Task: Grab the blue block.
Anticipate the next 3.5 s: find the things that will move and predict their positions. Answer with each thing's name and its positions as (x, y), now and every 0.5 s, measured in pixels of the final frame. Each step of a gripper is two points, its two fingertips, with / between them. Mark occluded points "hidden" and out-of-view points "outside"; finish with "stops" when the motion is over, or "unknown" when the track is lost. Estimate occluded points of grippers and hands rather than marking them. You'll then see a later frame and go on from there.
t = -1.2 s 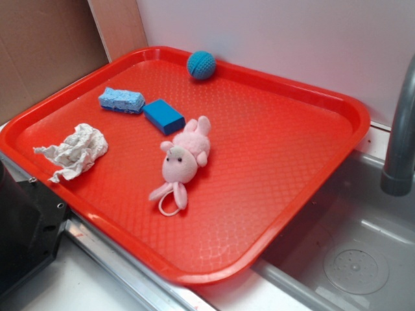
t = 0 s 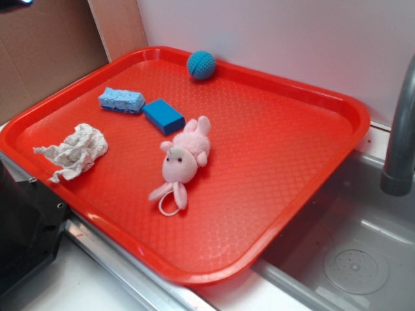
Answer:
smooth blue block: (164, 117) (164, 117) (164, 117) (164, 117) (164, 117) (163, 108) (142, 63) (125, 27)
robot's right gripper: (33, 8)/outside (79, 38)/(128, 5) (117, 82)/(161, 59) (136, 108)/(177, 89) (146, 127)/(180, 110) (149, 129)/(179, 118) (141, 75)/(177, 69) (125, 31)/(160, 24)

